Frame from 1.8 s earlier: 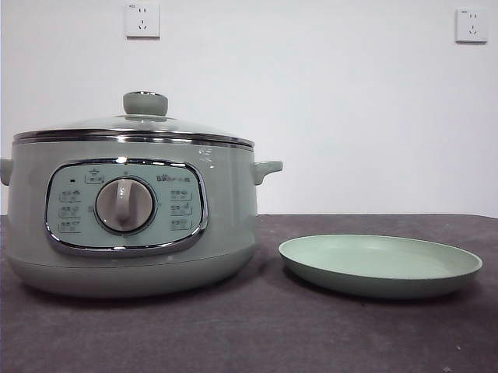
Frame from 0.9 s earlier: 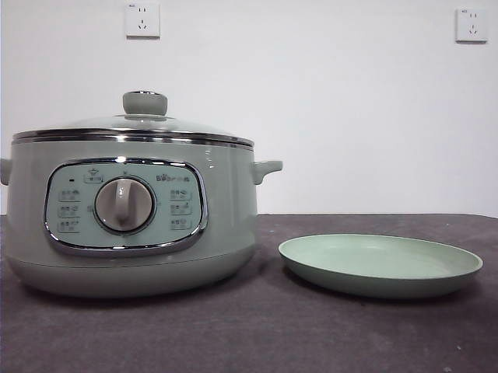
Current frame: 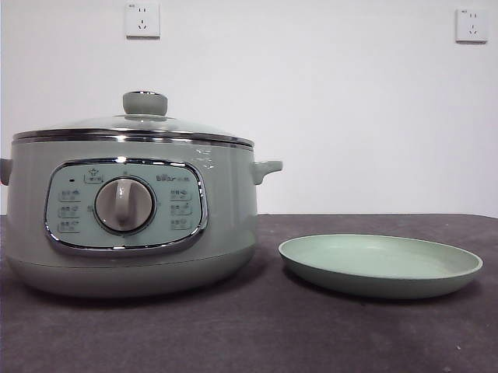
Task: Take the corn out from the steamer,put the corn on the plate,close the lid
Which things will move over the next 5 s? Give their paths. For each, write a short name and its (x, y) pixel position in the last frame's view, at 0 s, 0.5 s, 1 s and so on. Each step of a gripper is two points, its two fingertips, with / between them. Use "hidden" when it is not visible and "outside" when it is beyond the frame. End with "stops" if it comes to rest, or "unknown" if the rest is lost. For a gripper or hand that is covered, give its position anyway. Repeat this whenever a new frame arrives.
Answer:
glass lid with knob: (135, 124) (135, 124) (135, 124) (135, 124) (135, 124) (134, 123) (100, 46) hidden hidden hidden hidden
left gripper: outside outside outside (76, 69)/(120, 37) (119, 104)/(162, 89) (129, 106)/(166, 101) outside outside outside outside outside
right gripper: outside (461, 22)/(466, 28) (443, 14)/(478, 47) (429, 9)/(488, 61) (429, 9)/(488, 61) (427, 9)/(487, 62) (338, 10)/(393, 71) (219, 38)/(276, 87) (129, 98)/(194, 122) (102, 176)/(172, 187) (122, 197)/(164, 202)

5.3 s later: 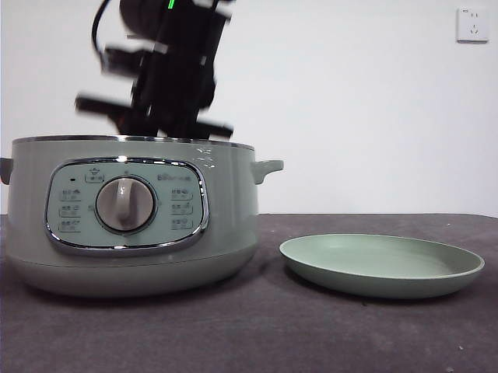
glass lid with knob: hidden (20, 2) (39, 15) (50, 14) (54, 15) (58, 15) (62, 20) (69, 29) (107, 69) (131, 112) (138, 125)
yellow corn cob: hidden (235, 73) (329, 87) (404, 132) (402, 216) (380, 227) (384, 249) (383, 255) stops
left gripper: outside outside outside outside outside outside outside outside (96, 34)/(134, 34) (125, 91)/(161, 87) (127, 113)/(175, 107)
right gripper: (138, 194)/(160, 196) (220, 73)/(252, 62) (313, 91)/(343, 77) (385, 139)/(412, 122) (384, 222)/(411, 208) (363, 231)/(391, 219) (365, 253)/(395, 240) (360, 248)/(404, 241) (364, 160)/(405, 162) (394, 112)/(437, 116) (404, 98)/(447, 103)

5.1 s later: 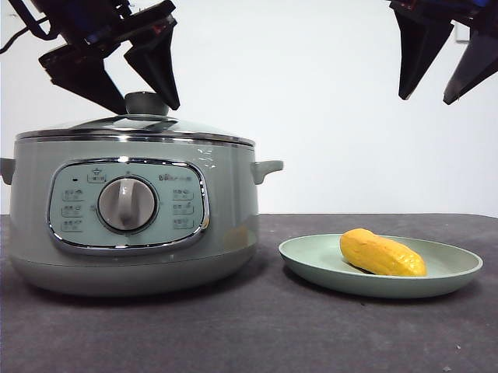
left gripper: (126, 114)/(176, 107) (76, 18)/(108, 5) outside outside outside outside outside outside outside outside outside
right gripper: (404, 98)/(447, 103) (427, 81)/(449, 84) (468, 37)/(471, 44) (473, 54)/(477, 62) (473, 56)/(477, 64) (476, 63)/(480, 72) (478, 68)/(482, 76) (478, 68)/(482, 76) (478, 68)/(482, 76) (488, 72)/(493, 80) outside

